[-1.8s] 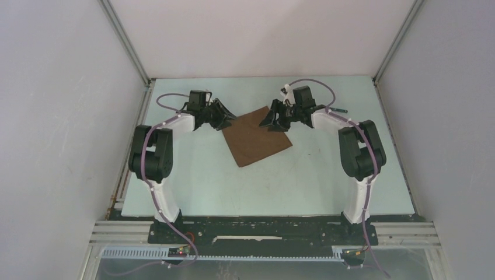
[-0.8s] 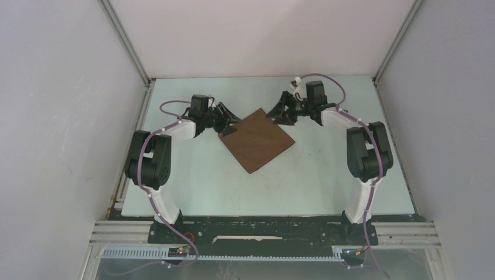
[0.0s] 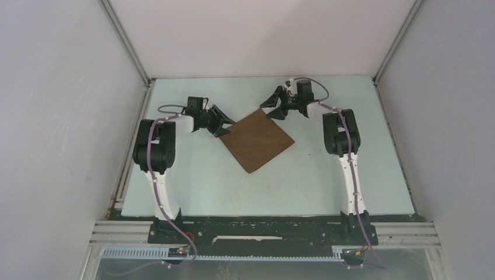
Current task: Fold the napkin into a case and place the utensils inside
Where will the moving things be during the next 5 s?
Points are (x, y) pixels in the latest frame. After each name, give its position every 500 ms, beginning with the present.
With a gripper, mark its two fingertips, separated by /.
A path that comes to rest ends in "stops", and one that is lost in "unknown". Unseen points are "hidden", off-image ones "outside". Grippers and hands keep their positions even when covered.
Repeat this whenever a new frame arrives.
robot's left gripper: (230, 131)/(235, 123) (229, 131)/(235, 123) (222, 126)/(231, 119) (171, 134)/(182, 125) (174, 144)/(184, 136) (175, 143)/(186, 135) (175, 143)/(185, 135) (175, 143)/(185, 135) (187, 150)/(198, 140) (215, 155)/(219, 142) (223, 146)/(225, 134)
robot's right gripper: (261, 107)/(266, 115) (263, 129)/(269, 137) (274, 139)/(287, 142) (251, 177)/(262, 167) (254, 177)/(261, 168) (245, 172)/(251, 165) (247, 176)/(254, 168) (250, 174)/(256, 169) (255, 169)/(255, 169) (255, 166)/(255, 166) (257, 157)/(257, 157)

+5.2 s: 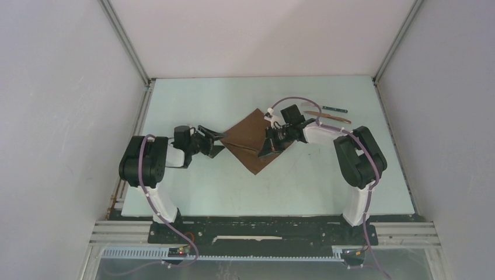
robot's left gripper: (224, 146)/(226, 135) (219, 147)/(223, 136) (210, 149)/(217, 139) (205, 151)/(212, 140) (204, 150)/(210, 140) (210, 153)/(216, 140) (226, 145)/(229, 135) (228, 143)/(231, 133) (227, 143)/(230, 136) (229, 137)/(229, 136) (242, 122)/(242, 122)
robot's right gripper: (259, 156)/(259, 156) (249, 167)/(258, 163) (249, 171)/(257, 163) (251, 174)/(259, 165) (256, 171)/(260, 166) (259, 166)/(259, 166) (260, 163)/(260, 163) (260, 156)/(260, 156) (260, 156)/(260, 156) (262, 157)/(262, 157) (268, 154)/(268, 154)

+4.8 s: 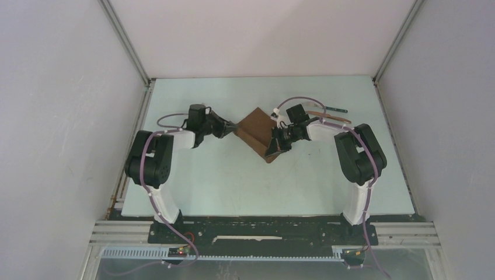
robot's left gripper: (238, 126)/(238, 126) (247, 121)/(247, 121) (249, 123)/(249, 123) (250, 124)/(250, 124) (251, 124)/(251, 124) (250, 123)/(250, 123) (252, 121)/(252, 121) (253, 121)/(253, 121) (253, 120)/(253, 120) (252, 110)/(259, 101) (253, 116)/(253, 116)
robot's right gripper: (266, 155)/(266, 155) (272, 152)/(272, 152) (272, 154)/(272, 154) (272, 154)/(272, 154) (273, 153)/(273, 153) (274, 153)/(274, 153) (274, 153)/(274, 153) (270, 136)/(282, 136) (257, 129)/(264, 131) (265, 137)/(269, 139) (265, 137)/(269, 139)

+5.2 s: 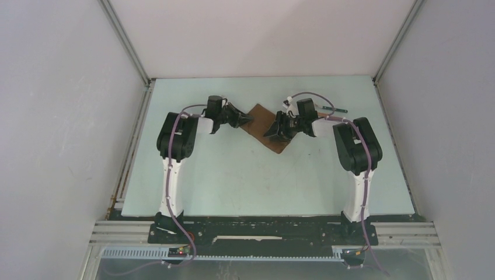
brown cloth napkin: (268, 129) (268, 129) (268, 129) (268, 129) (268, 129) (268, 129) (268, 129) (264, 138) (257, 150) stops
robot's left gripper: (253, 118)/(253, 118) (252, 118)/(252, 118) (252, 118)/(252, 118) (252, 118)/(252, 118) (252, 115)/(252, 114) (247, 102)/(251, 97) (236, 130)/(240, 125) (232, 138)/(236, 134) (228, 151)/(232, 148) (233, 154)/(237, 150) (247, 156)/(250, 152)
robot's right gripper: (263, 137)/(268, 140) (241, 123)/(245, 127) (251, 135)/(255, 140) (268, 145)/(273, 150) (275, 144)/(281, 148) (260, 124)/(266, 124) (261, 133)/(262, 133) (258, 139)/(258, 139) (239, 169)/(240, 169) (253, 147)/(264, 146) (270, 169)/(277, 168)

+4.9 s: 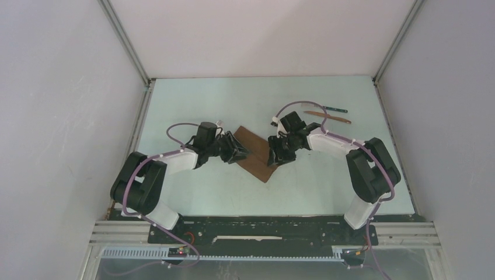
robot's left gripper: (247, 156)/(250, 153) (247, 153)/(250, 150) (245, 152)/(249, 148) (244, 145)/(247, 142) (237, 141)/(237, 141) (238, 138)/(238, 138) (238, 139)/(238, 139) (238, 139)/(238, 139) (238, 138)/(238, 138) (238, 128)/(243, 124) (244, 149)/(251, 146)
robot's right gripper: (268, 166)/(277, 165) (268, 169)/(277, 168) (268, 169)/(273, 169) (273, 163)/(273, 163) (274, 164)/(274, 164) (272, 160)/(278, 159) (236, 155)/(242, 155) (246, 161)/(251, 163) (267, 171)/(273, 173) (275, 134)/(284, 136) (274, 159)/(275, 159)

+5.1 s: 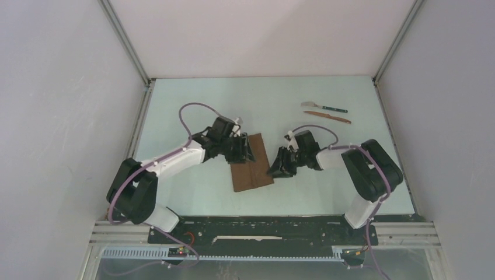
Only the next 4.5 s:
brown cloth napkin: (250, 163) (250, 163) (250, 163) (249, 163) (247, 163) (249, 164) (250, 165) (244, 163) (239, 165) (232, 170)
robot's left gripper: (246, 161)/(255, 160) (271, 174)/(282, 176) (267, 179)/(277, 182) (268, 182)/(268, 182) (261, 179)/(261, 179) (264, 178)/(264, 178) (265, 179)/(265, 179) (256, 182)/(256, 182) (245, 186)/(245, 186) (237, 192)/(237, 192)
robot's right gripper: (268, 173)/(272, 175) (295, 154)/(307, 162) (298, 160)/(309, 167) (288, 159)/(298, 166) (261, 152)/(267, 161) (262, 149)/(265, 155) (265, 151)/(265, 151) (252, 146)/(252, 146) (241, 150)/(241, 150) (231, 154)/(231, 154)

